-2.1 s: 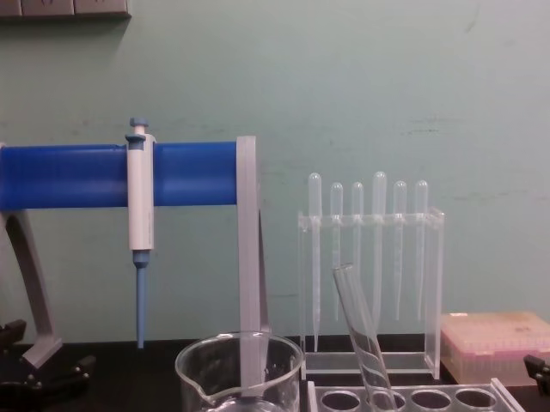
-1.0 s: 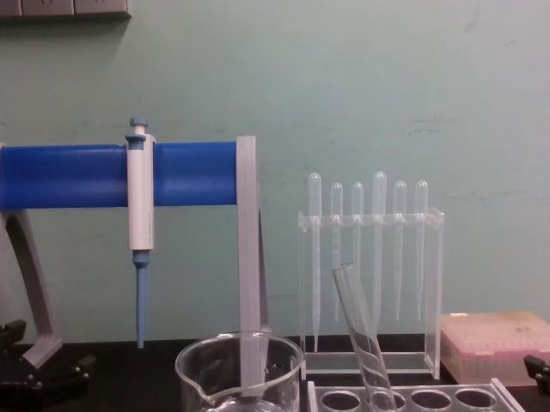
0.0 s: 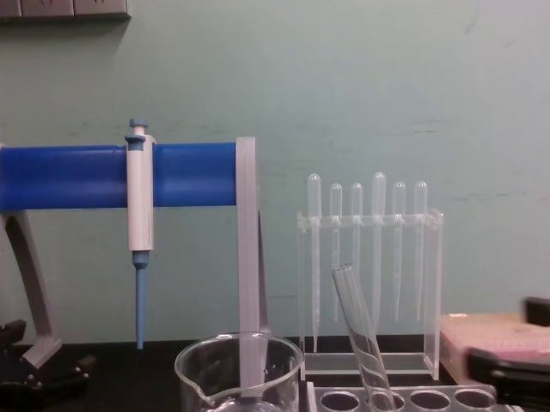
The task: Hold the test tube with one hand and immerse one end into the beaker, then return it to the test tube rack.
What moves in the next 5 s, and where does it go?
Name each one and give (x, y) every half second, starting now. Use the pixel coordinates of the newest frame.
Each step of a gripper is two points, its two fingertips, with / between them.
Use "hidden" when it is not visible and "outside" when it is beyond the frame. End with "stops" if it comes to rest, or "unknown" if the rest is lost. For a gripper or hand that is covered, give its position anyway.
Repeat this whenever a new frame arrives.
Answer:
glass test tube: (375, 374) (375, 374) (376, 369) (378, 363) (380, 357) (402, 317) (428, 267) (431, 270) (430, 270) (425, 264) (348, 226)
robot's right gripper: (480, 367)/(536, 312) (353, 355)/(397, 313) (318, 346)/(355, 310) (326, 342)/(344, 324) (338, 322)/(349, 312) (377, 208)/(390, 200) (396, 211)/(411, 203) (399, 213)/(414, 205) (398, 213)/(413, 205) (395, 209)/(410, 202) (311, 166)/(328, 159)

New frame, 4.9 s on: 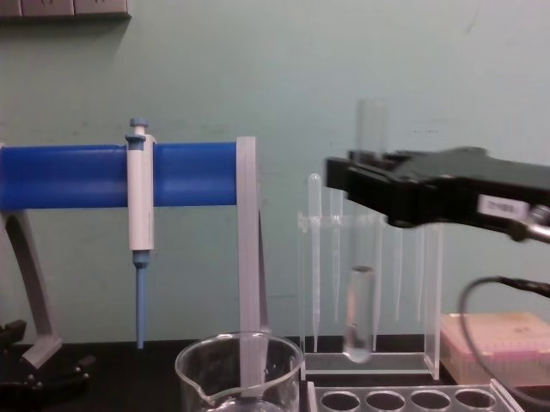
glass test tube: (365, 231) (277, 209) (244, 246) (242, 295) (241, 323) (243, 331) stops
robot's right gripper: (335, 174)/(351, 167) (247, 154)/(264, 148) (217, 189)/(235, 184) (215, 238)/(233, 231) (208, 276)/(227, 268) (213, 279)/(232, 271) stops

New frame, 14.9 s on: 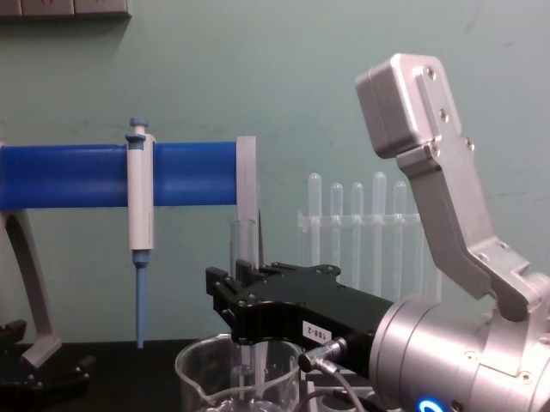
glass test tube: (243, 333) (243, 333) (243, 333) (243, 329) (241, 320) (240, 311) (249, 257) (319, 203) (414, 229) (418, 285) (410, 314)
robot's right gripper: (215, 280)/(234, 273) (215, 280)/(234, 273) (215, 280)/(234, 273) (215, 280)/(234, 273) (215, 280)/(234, 273) (214, 273)/(233, 266) (206, 199)/(226, 193) (299, 115)/(319, 113) (397, 187)/(416, 182) (392, 224)/(411, 219) (383, 251)/(402, 245)

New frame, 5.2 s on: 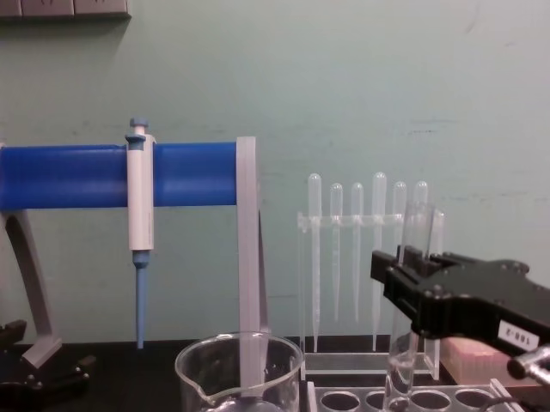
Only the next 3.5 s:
glass test tube: (407, 326) (402, 360) (399, 369) (397, 375) (398, 373) (401, 371) (407, 371) (411, 372)
robot's right gripper: (380, 267)/(398, 261) (376, 306)/(394, 300) (370, 330)/(391, 321) (400, 347)/(461, 325) outside (548, 341)/outside (546, 345)/outside unknown

